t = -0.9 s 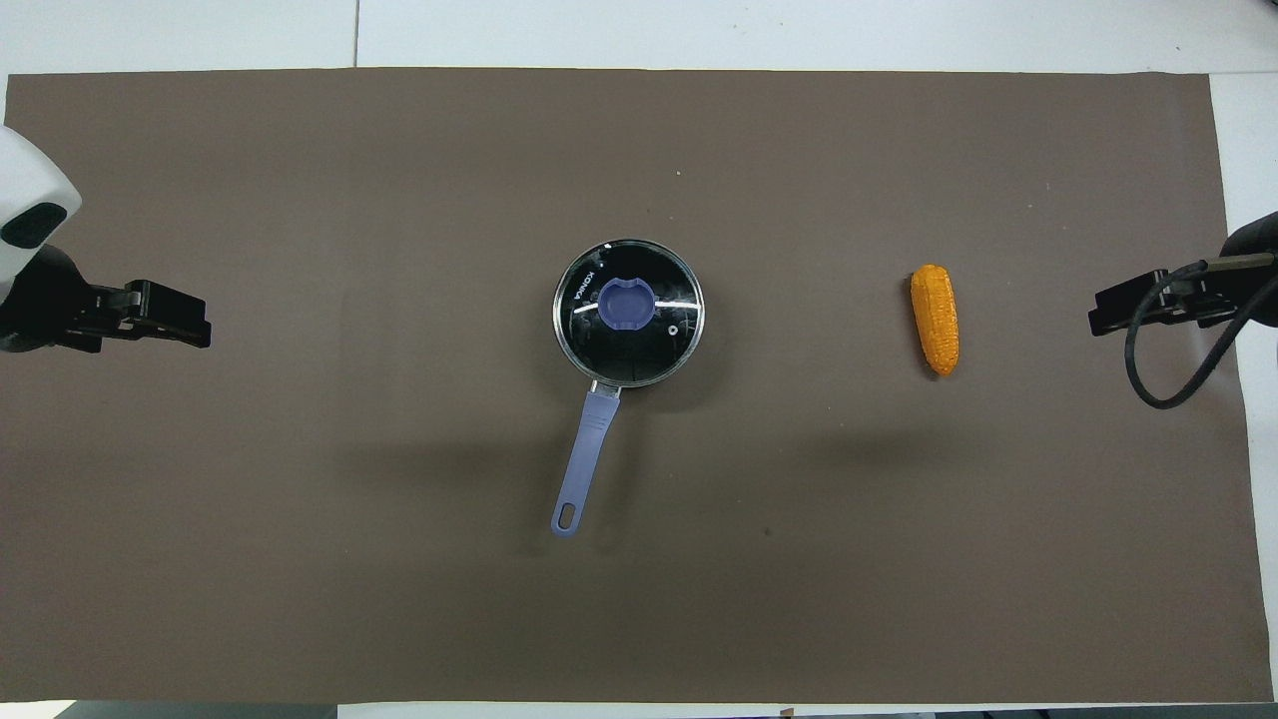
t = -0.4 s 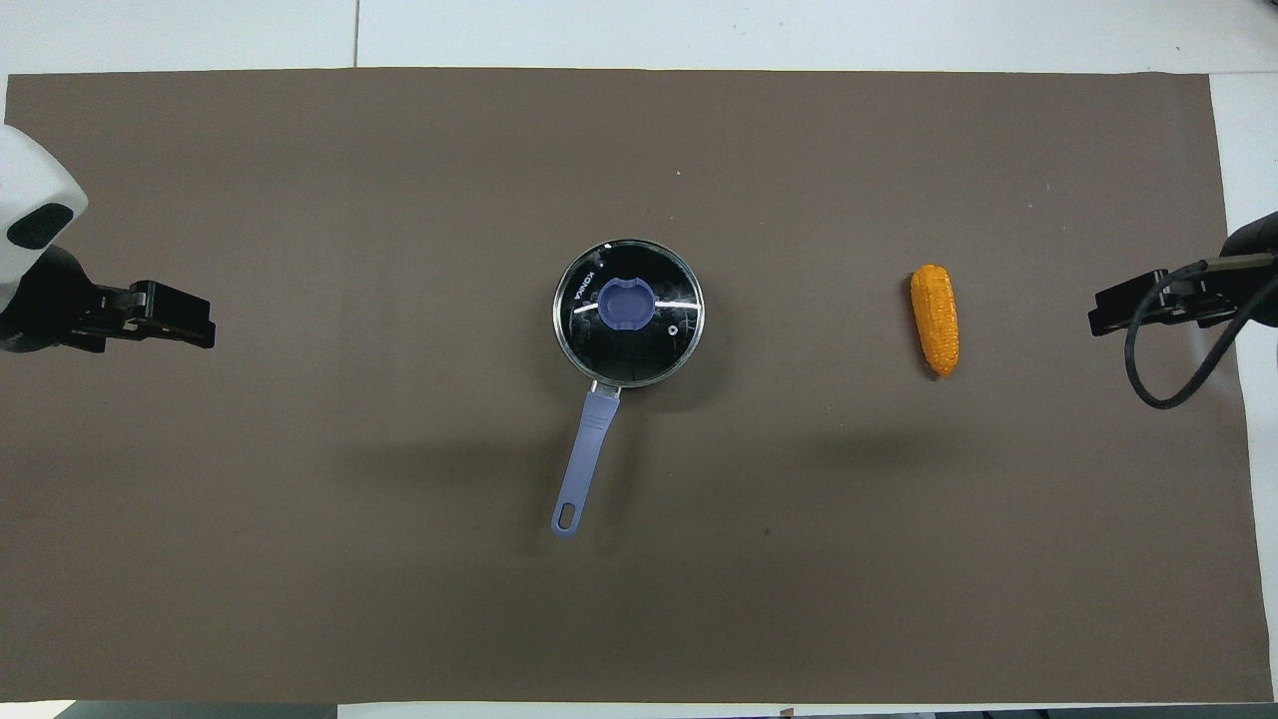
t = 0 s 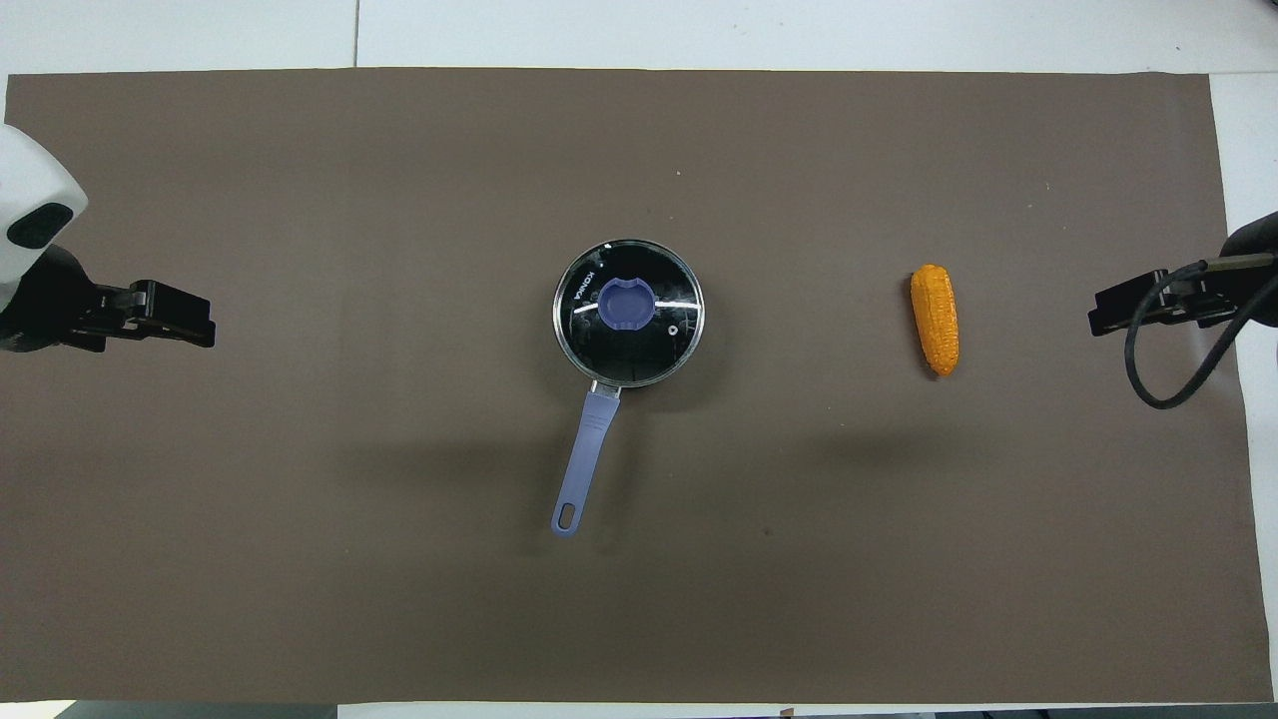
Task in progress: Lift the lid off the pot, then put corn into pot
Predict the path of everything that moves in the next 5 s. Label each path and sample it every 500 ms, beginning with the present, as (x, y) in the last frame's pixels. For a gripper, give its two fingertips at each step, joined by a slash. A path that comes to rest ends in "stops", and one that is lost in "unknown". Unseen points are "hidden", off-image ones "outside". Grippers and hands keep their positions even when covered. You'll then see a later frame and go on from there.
robot's left gripper: (203, 331)/(100, 337) (269, 319)/(169, 325) (564, 295)/(473, 299) (649, 308)/(564, 312) (657, 306)/(577, 308) (661, 303)/(582, 304) (668, 302)/(589, 303) (665, 300)/(586, 299) (666, 296)/(587, 295) (655, 296)/(597, 295) (653, 296)/(598, 295)
robot's right gripper: (1197, 315)/(1097, 323) (1197, 315)/(1097, 323) (1197, 315)/(1097, 323) (1197, 315)/(1097, 323) (1197, 315)/(1097, 323) (1193, 317)/(1094, 325) (1155, 289)/(1055, 303) (1075, 250)/(985, 260) (997, 259)/(921, 267) (956, 301)/(892, 308) (933, 307)/(904, 309)

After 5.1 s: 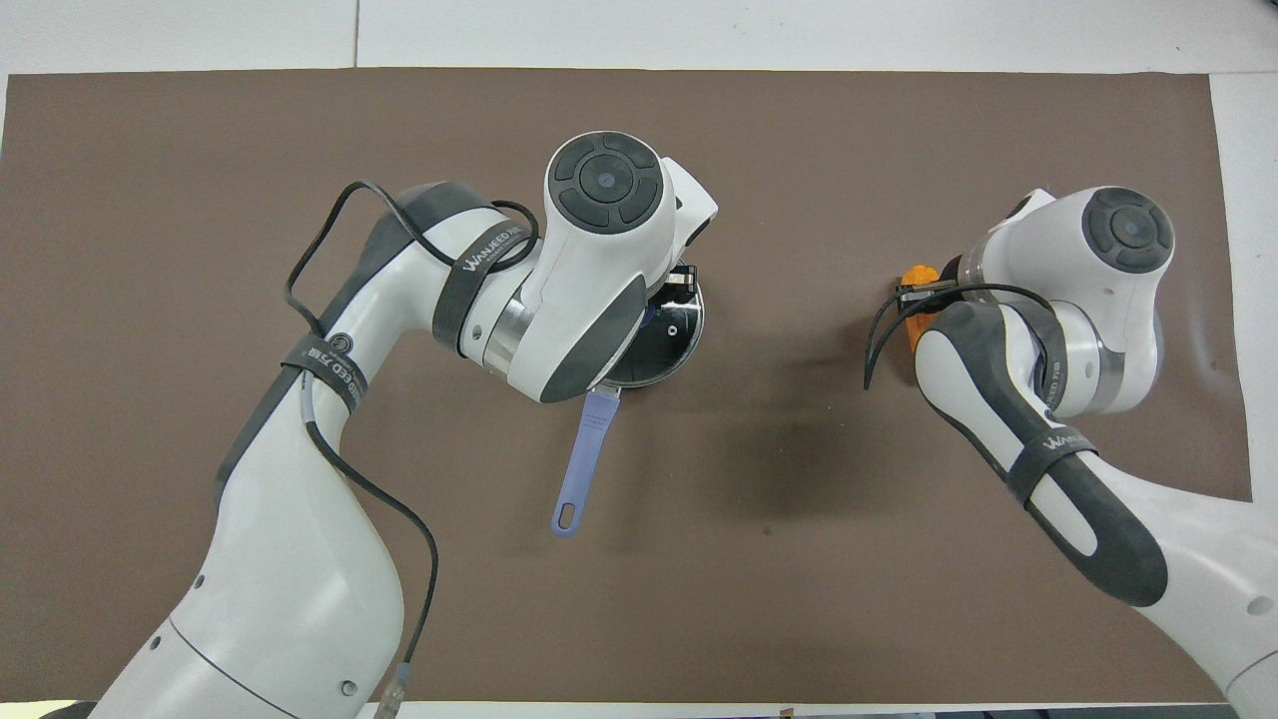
glass lid with blue knob: (629, 312) (629, 316) (522, 290) (320, 273) (232, 309) (247, 357) (254, 364) stops
yellow corn cob: (927, 318) (934, 291) (862, 272) (716, 273) (637, 292) (627, 310) stops
robot's left gripper: (653, 297)/(598, 296) (651, 297)/(595, 297) (582, 266)/(518, 273) (312, 235)/(248, 239) (217, 299)/(162, 300) (257, 342)/(207, 342) (262, 349)/(210, 347) (227, 307)/(147, 303) (150, 296)/(53, 294) (160, 349)/(55, 350) (173, 354)/(69, 354)
robot's right gripper: (933, 304)/(905, 306) (948, 272)/(917, 274) (905, 258)/(871, 258) (730, 253)/(696, 249) (638, 279)/(606, 273) (646, 290)/(609, 284) (718, 251)/(639, 237) (1045, 224)/(941, 224) (1179, 298)/(1069, 300) (1220, 321)/(1107, 323) (1232, 343)/(1120, 342)

